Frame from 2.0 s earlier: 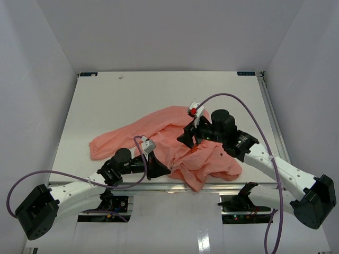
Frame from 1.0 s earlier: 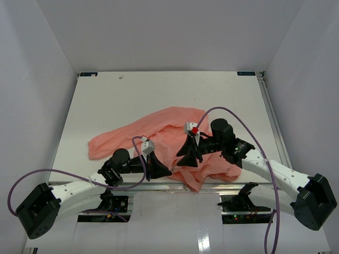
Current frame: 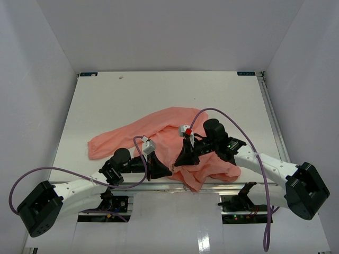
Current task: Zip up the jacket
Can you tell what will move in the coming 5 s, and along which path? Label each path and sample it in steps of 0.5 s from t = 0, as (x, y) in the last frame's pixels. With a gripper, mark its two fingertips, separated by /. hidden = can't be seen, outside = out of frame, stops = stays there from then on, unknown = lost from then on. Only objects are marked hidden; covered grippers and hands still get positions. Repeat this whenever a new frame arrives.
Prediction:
robot's left gripper: (172, 173)/(172, 173) (172, 173)/(172, 173) (172, 172)/(172, 172) (173, 171)/(173, 171) (175, 168)/(175, 169) (161, 154)/(168, 157) (162, 152)/(167, 155) (162, 152)/(166, 155) (161, 150)/(165, 154) (160, 151)/(164, 154) (162, 153)/(162, 153)
robot's right gripper: (174, 164)/(174, 164) (173, 162)/(173, 161) (173, 158)/(173, 158) (174, 156)/(174, 156) (173, 152)/(173, 152) (172, 147)/(172, 147) (169, 150)/(169, 150) (167, 145)/(167, 145) stops

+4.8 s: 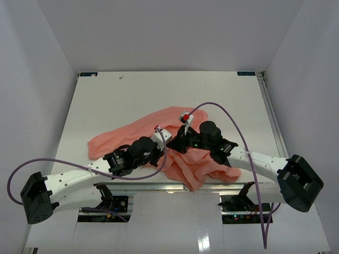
salmon pink jacket: (171, 147) (167, 147) (166, 147) (166, 147) (166, 147) (166, 147) (166, 147) (166, 147) (166, 147) (165, 146) (155, 140)
robot's left gripper: (164, 153)/(164, 153) (161, 150)/(161, 150) (159, 149)/(159, 149) (161, 152)/(165, 154) (164, 152)/(169, 150) (162, 152)/(167, 149) (161, 153)/(167, 149) (161, 150)/(165, 147) (163, 148)/(164, 147) (156, 145)/(156, 145) (143, 146)/(143, 146)
robot's right gripper: (166, 145)/(166, 145) (164, 146)/(164, 146) (171, 143)/(171, 143) (171, 142)/(171, 142) (172, 143)/(172, 143) (172, 144)/(172, 144) (172, 144)/(172, 144) (170, 148)/(170, 148) (169, 148)/(169, 148) (173, 145)/(173, 145) (191, 128)/(191, 128)

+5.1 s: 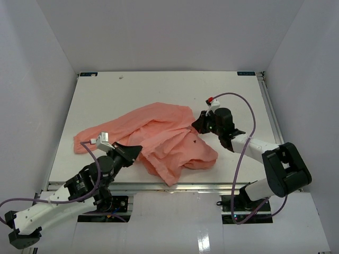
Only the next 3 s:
salmon pink jacket: (154, 139) (151, 124) (158, 120) (154, 128) (151, 131) (150, 133) (149, 134)
robot's left gripper: (141, 146)/(141, 146) (131, 142)/(131, 142) (131, 142)/(131, 142) (118, 139)/(118, 139) (126, 141)/(143, 138) (148, 116)/(167, 120) (157, 123)/(174, 131)
robot's right gripper: (192, 124)/(192, 124) (197, 89)/(197, 89) (214, 83)/(214, 83) (228, 80)/(228, 80) (219, 84)/(225, 85) (188, 106)/(202, 102) (206, 120)/(222, 116)

